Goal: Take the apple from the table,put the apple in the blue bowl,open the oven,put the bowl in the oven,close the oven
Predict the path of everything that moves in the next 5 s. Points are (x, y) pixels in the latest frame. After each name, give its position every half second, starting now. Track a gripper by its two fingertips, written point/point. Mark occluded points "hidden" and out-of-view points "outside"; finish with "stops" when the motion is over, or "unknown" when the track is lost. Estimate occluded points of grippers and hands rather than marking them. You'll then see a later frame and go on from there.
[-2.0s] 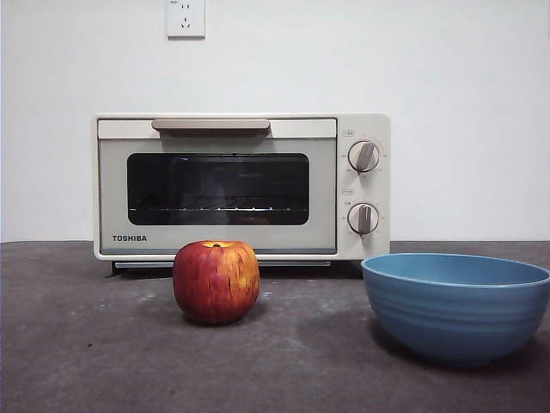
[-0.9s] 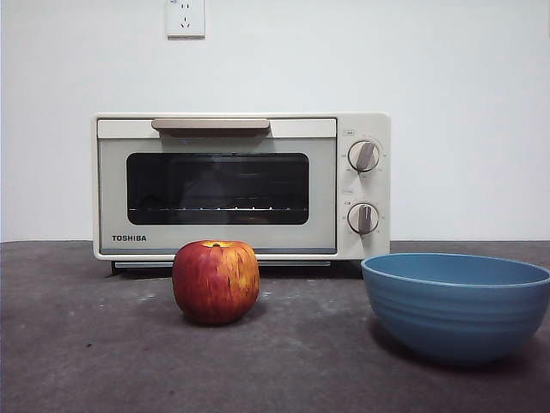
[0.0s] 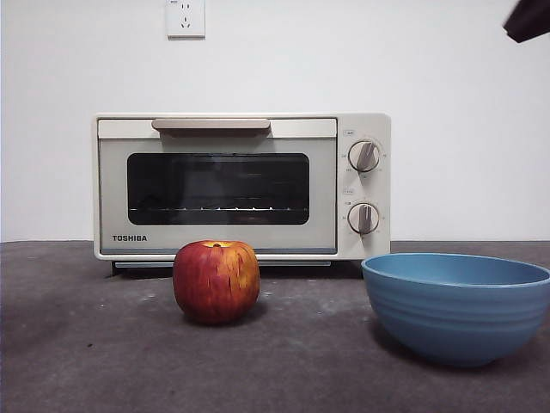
red apple: (216, 282) (216, 282) (216, 282) (218, 281) (226, 275) (293, 104) (424, 190) (449, 284) (437, 289) stops
left gripper: outside outside outside outside outside outside outside outside outside (113, 62)/(116, 57) (169, 93)/(172, 88)
right gripper: (507, 33)/(548, 129) (331, 28)/(394, 108) (173, 201)/(264, 209) (168, 269)/(258, 265) (183, 285)/(264, 274) (251, 114)/(332, 118) (376, 205)/(473, 190) (389, 262)/(475, 248) (404, 195)/(472, 201) (541, 174)/(545, 182) (529, 180)/(548, 185)

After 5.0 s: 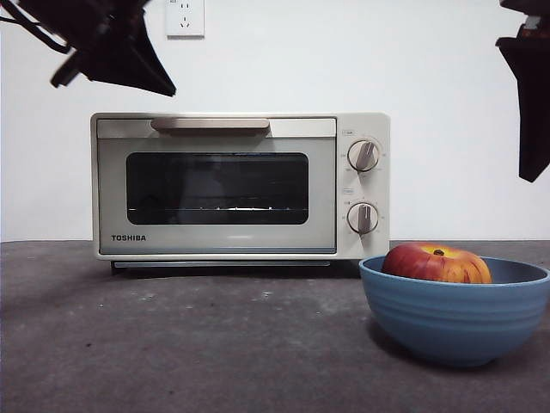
red apple: (437, 289) (437, 289) (437, 289) (437, 289) (437, 289) (437, 289) (420, 266) (382, 213) (304, 157) (259, 150) (255, 164)
blue bowl: (456, 308) (456, 308) (456, 308) (456, 308) (456, 308) (456, 308) (437, 284) (393, 232) (301, 174) (253, 165) (253, 177)
toaster oven door: (217, 186) (217, 186) (216, 186) (207, 201) (193, 260) (191, 269) stops
left gripper: (171, 95)/(174, 89) (197, 120)/(201, 115) (201, 125)/(206, 120) (200, 135)/(206, 130) (189, 110)/(195, 105) (66, 79)/(75, 73) (8, 40)/(16, 33) (2, 19)/(7, 15) (0, 12)/(3, 9) (0, 12)/(3, 9) (2, 11)/(8, 6)
right gripper: (528, 180)/(548, 185) (517, 175)/(548, 181) (515, 173)/(548, 179) (520, 171)/(548, 178) (518, 164)/(548, 173) (493, 241)/(548, 247) (484, 268)/(526, 269) (451, 217)/(474, 216) (355, 172)/(365, 173) (298, 170)/(303, 174) (292, 183)/(297, 188)

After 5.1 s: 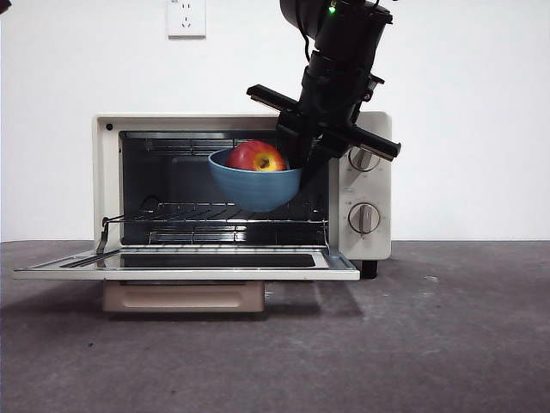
red apple: (256, 167) (253, 173) (238, 178) (234, 179) (234, 179) (234, 179) (234, 179) (236, 174) (239, 170) (242, 172) (243, 173)
blue bowl: (255, 180) (253, 186) (249, 188) (247, 187) (247, 187) (247, 187) (247, 187) (249, 182) (253, 177) (253, 180) (253, 182)
toaster oven door: (191, 269) (191, 269) (191, 269) (191, 269) (191, 269) (191, 269) (191, 269) (195, 252) (206, 212) (217, 185) (218, 186)
left gripper: (3, 11)/(9, 5) (3, 11)/(9, 5) (3, 11)/(9, 5) (3, 11)/(9, 5) (8, 80)/(15, 74) (21, 180)/(28, 173) (39, 272)/(45, 265) (60, 284)/(66, 278) (86, 227)/(90, 222) (101, 175)/(104, 170) (92, 144)/(95, 139)
right gripper: (292, 186)/(298, 191) (291, 189)/(299, 195) (282, 181)/(304, 190) (283, 167)/(305, 174) (305, 68)/(331, 77) (321, 1)/(349, 10) outside outside outside outside outside

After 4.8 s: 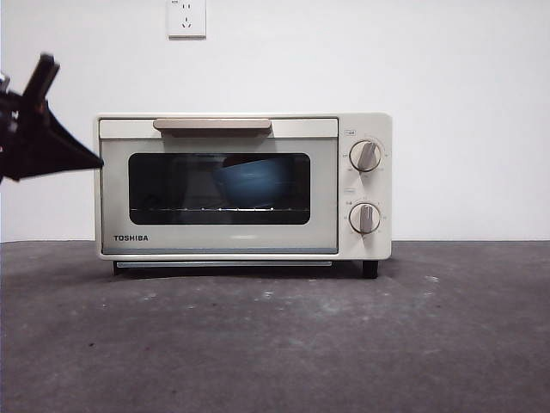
left gripper: (101, 167)/(103, 162) (72, 118)/(76, 112) (42, 90)/(47, 83) outside outside (0, 40)/(1, 37) outside outside outside outside outside
right gripper: outside outside (441, 2)/(443, 8) (418, 9)/(423, 19) stops

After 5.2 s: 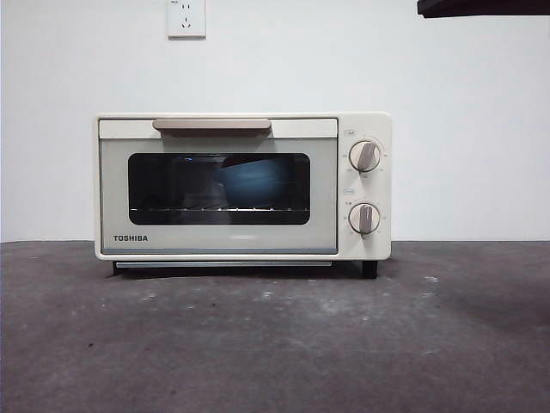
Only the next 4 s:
right gripper: (418, 4)/(423, 15) (442, 14)/(446, 24) outside outside outside outside outside outside outside

